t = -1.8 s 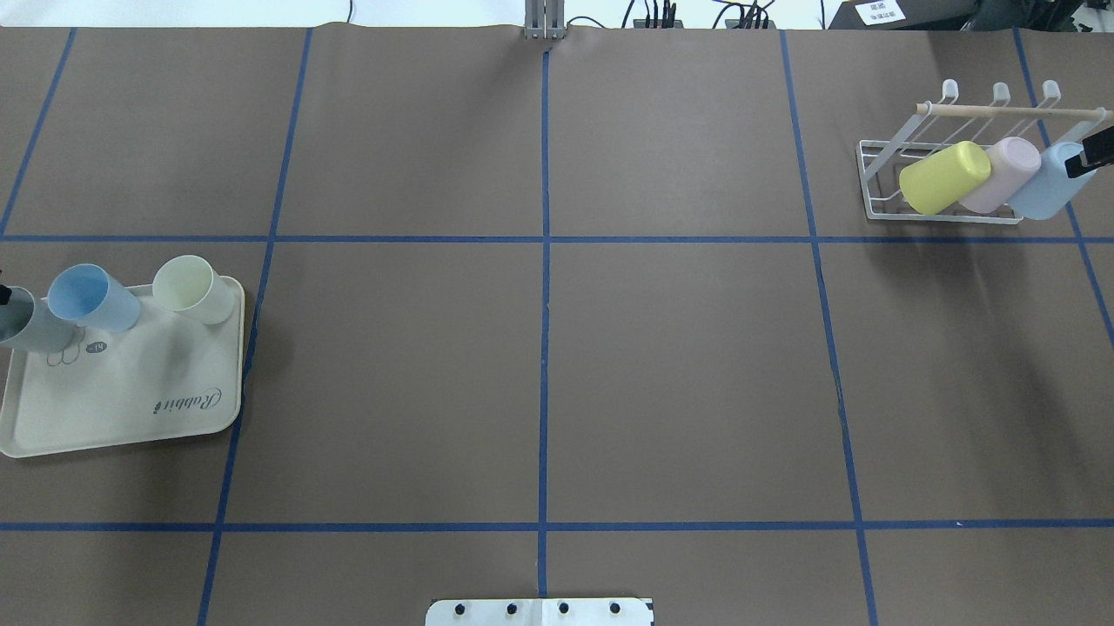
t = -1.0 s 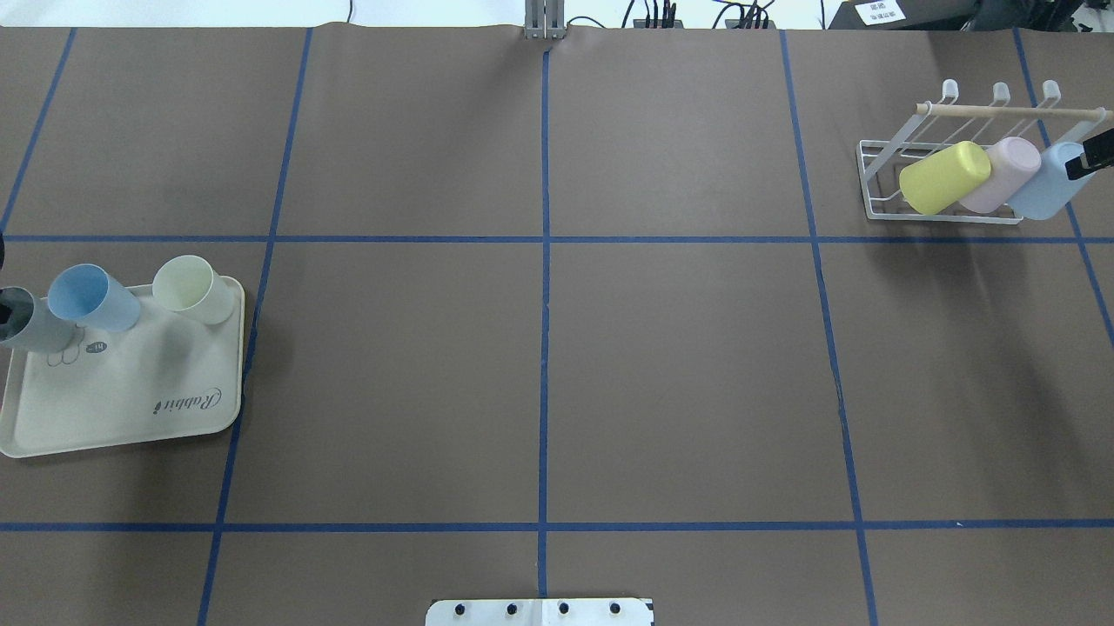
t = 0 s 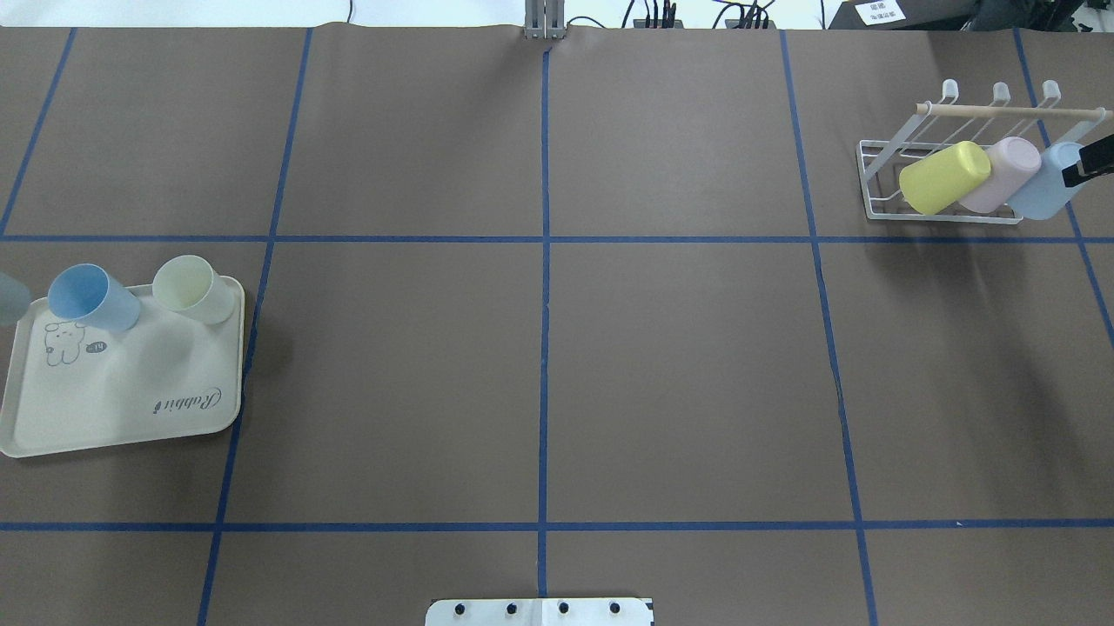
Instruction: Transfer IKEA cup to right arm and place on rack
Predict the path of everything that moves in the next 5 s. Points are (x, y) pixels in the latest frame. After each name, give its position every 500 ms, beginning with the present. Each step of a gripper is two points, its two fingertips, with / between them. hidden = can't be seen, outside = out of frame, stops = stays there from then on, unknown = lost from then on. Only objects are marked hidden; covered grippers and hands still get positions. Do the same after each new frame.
grey cup: (2, 296) (63, 258) (124, 220) (229, 239) (372, 243) (461, 240) (491, 226) (489, 214) (472, 220) (476, 234) (496, 258)
robot's left gripper: outside outside (52, 228)/(54, 227) (181, 253)/(182, 252) (333, 263)/(334, 262) (432, 260)/(432, 258) (459, 269)/(459, 267) (452, 251)/(452, 248) (448, 263)/(447, 261) (450, 273)/(449, 271) (470, 302)/(470, 300)
robot's right gripper: (1067, 178)/outside (1005, 168)/(1070, 176) (919, 180)/(969, 205) (859, 199)/(895, 239) (809, 189)/(844, 234) (786, 179)/(820, 224) (741, 163)/(771, 218) (678, 198)/(689, 260) (634, 230)/(633, 293) (607, 219)/(604, 286) (579, 225)/(579, 292)

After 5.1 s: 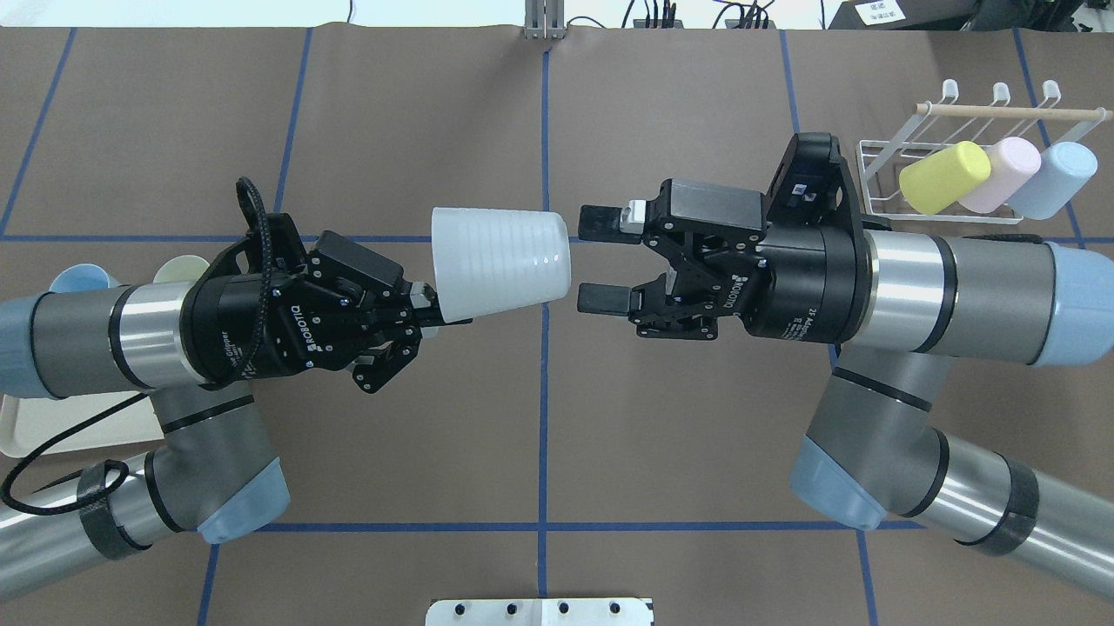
grey cup: (500, 263) (512, 266) (516, 269) (517, 268) (517, 268) (517, 268) (518, 270) (521, 272) (520, 273) (549, 242) (605, 184)
robot's left gripper: (473, 305)/(472, 302) (486, 310)/(485, 308) (489, 313)/(489, 311) (491, 310)/(490, 308) (491, 310)/(490, 308) (491, 310)/(490, 308) (492, 313)/(492, 310) (493, 315)/(493, 313) (495, 319)/(492, 311) (472, 338)/(448, 262) (387, 284)/(353, 198)
robot's right gripper: (578, 226)/(578, 294) (572, 235)/(573, 302) (561, 243)/(562, 310) (552, 249)/(553, 306) (556, 242)/(556, 305) (557, 236)/(557, 302) (558, 231)/(557, 297) (551, 240)/(551, 296) (546, 244)/(547, 293) (549, 234)/(550, 283) (585, 153)/(598, 201)

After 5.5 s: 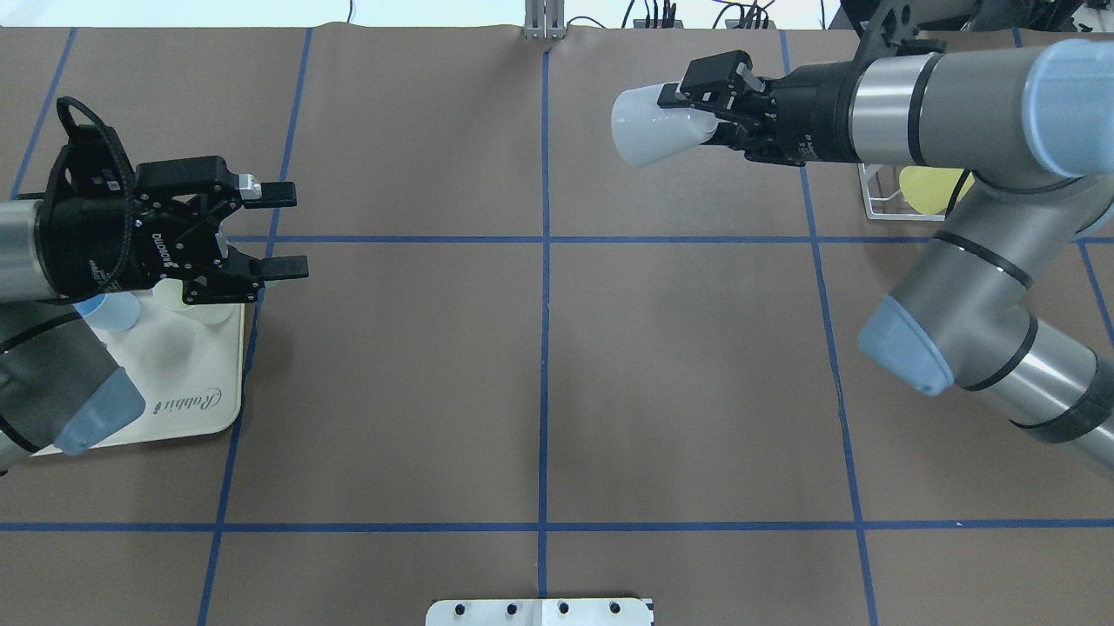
grey cup: (661, 125) (766, 96) (860, 57) (920, 24) (940, 24) (950, 38) (955, 51) (961, 65) (954, 79) (940, 101) (935, 108)
robot's left gripper: (311, 262)/(300, 196) (227, 204)/(242, 156) (153, 140)/(182, 105) (82, 105)/(122, 81) (63, 120)/(104, 97) (63, 122)/(104, 98) (65, 121)/(105, 98) (64, 120)/(104, 97) (63, 119)/(103, 96) (63, 120)/(104, 97) (27, 122)/(75, 110)
robot's right gripper: (662, 100)/(696, 133) (757, 69)/(804, 83) (849, 37)/(900, 43) outside outside/(979, 1) (940, 15)/(987, 21) (949, 30)/(995, 36) (949, 45)/(996, 50) (941, 62)/(987, 67) (930, 65)/(994, 71) (920, 47)/(985, 53)

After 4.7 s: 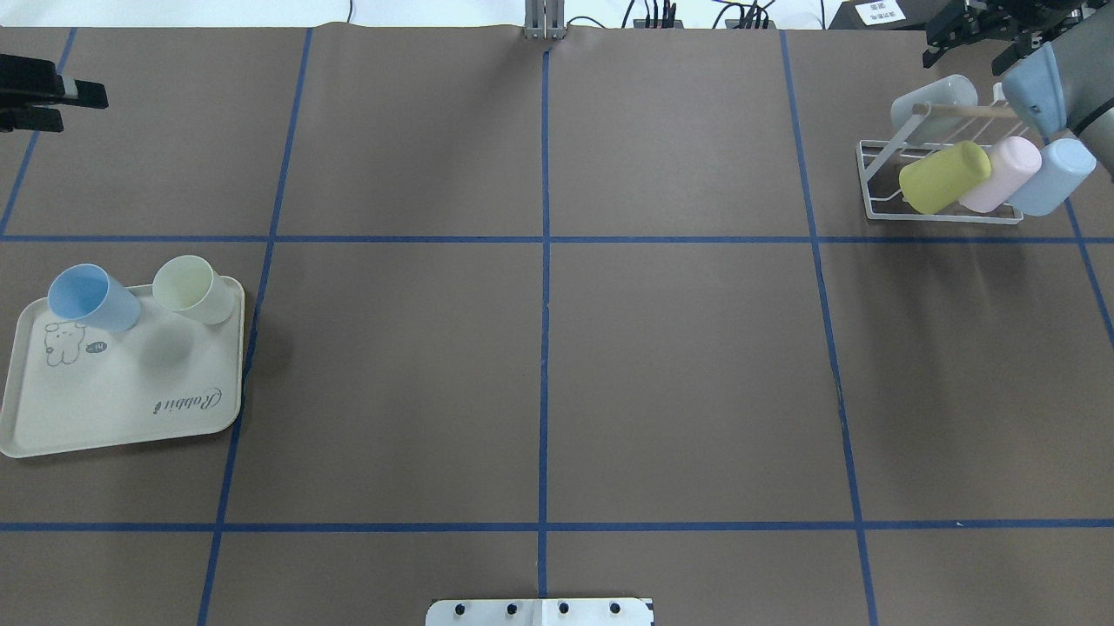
light blue cup: (94, 299) (94, 299) (94, 299) (94, 299) (94, 299) (94, 299) (94, 299) (95, 299) (66, 273) (44, 246) (83, 217)
robot's left gripper: (60, 119)/(102, 98) outside/(52, 126) outside outside outside/(53, 278) (3, 285)/(70, 283) (28, 302)/(89, 301) (67, 305)/(85, 305) (45, 278)/(46, 278) (5, 253)/(7, 253) (36, 225)/(39, 224)
robot's right gripper: (927, 61)/(991, 67) (921, 47)/(985, 53) (949, 79)/(1014, 83) (967, 143)/(1033, 143) (978, 180)/(1044, 178) (986, 192)/(1052, 190) (985, 192)/(1051, 190) (985, 193)/(1051, 191) (982, 198)/(1048, 196) stops

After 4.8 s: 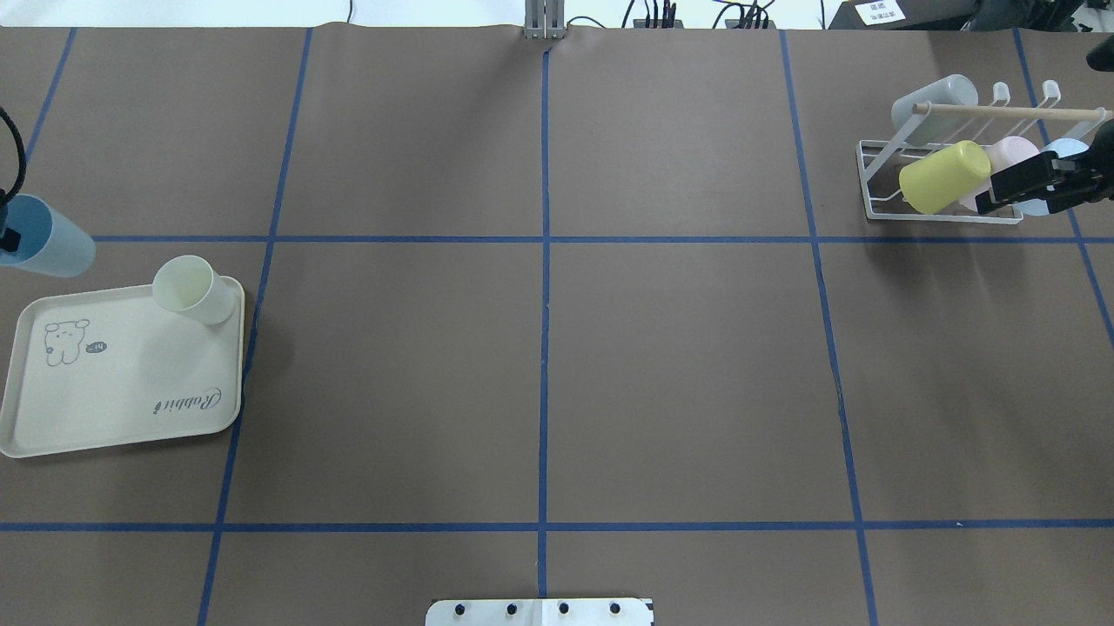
light blue cup: (45, 238) (145, 193) (282, 181) (331, 169) (380, 158) (430, 147) (459, 158) (487, 171) (507, 197) (535, 229) (564, 232)
robot's left gripper: (12, 243)/(14, 243) (113, 202)/(115, 201) (256, 202)/(258, 201) (340, 203)/(342, 201) (385, 187)/(386, 186) (424, 179)/(424, 176) (454, 184)/(455, 181) (506, 206)/(505, 203) (503, 235)/(503, 232) (544, 272)/(544, 270) (563, 276)/(563, 273)
robot's right gripper: (980, 206)/(1046, 204) (976, 202)/(1041, 202) (919, 193)/(978, 208) (880, 193)/(931, 220) (851, 189)/(888, 230) (827, 187)/(856, 231) (777, 158)/(803, 214) (730, 130)/(745, 205) (697, 123)/(697, 208) (669, 151)/(668, 233) (656, 177)/(654, 256)

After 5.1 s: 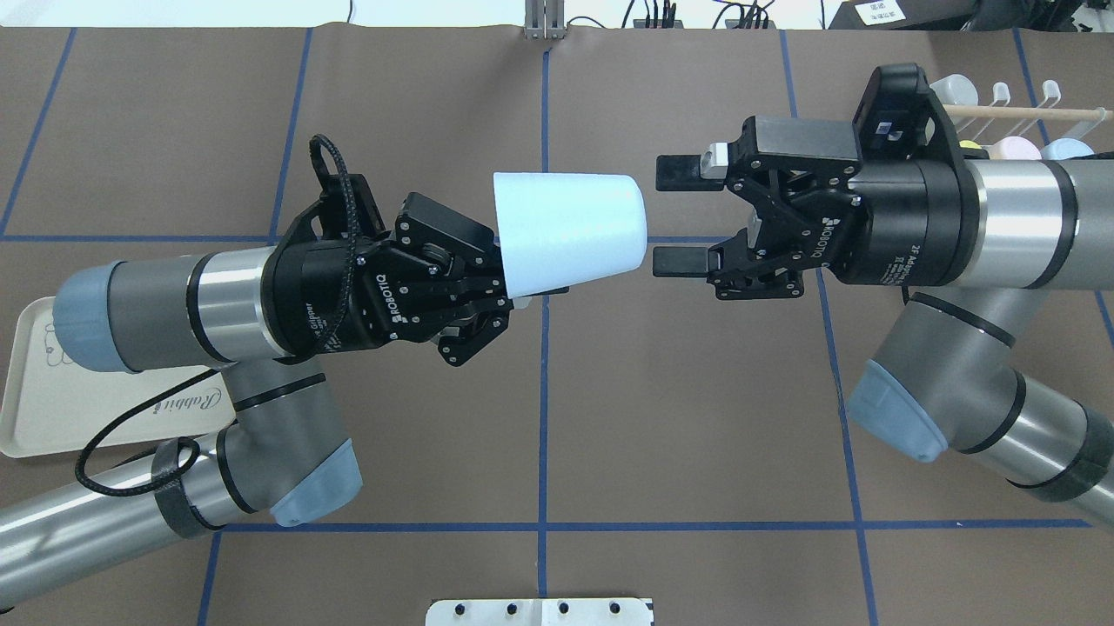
light blue cup: (567, 231) (595, 241) (610, 250) (614, 255) (609, 265) (606, 262) (604, 254) (602, 246) (613, 216) (656, 170) (728, 139)
robot's left gripper: (568, 274)/(568, 271) (593, 282)/(592, 279) (606, 288)/(606, 285) (610, 297)/(610, 294) (610, 306)/(609, 301) (611, 318)/(607, 283) (594, 338)/(579, 239) (555, 288)/(534, 190) (491, 255)/(469, 167) (416, 219)/(393, 143) (314, 176)/(315, 123)
robot's right gripper: (654, 179)/(652, 258) (644, 186)/(642, 265) (638, 193)/(635, 272) (632, 199)/(629, 272) (625, 209)/(624, 273) (621, 215)/(620, 270) (621, 214)/(620, 270) (625, 204)/(623, 261) (639, 174)/(632, 234) (682, 133)/(676, 190) (751, 105)/(761, 142)

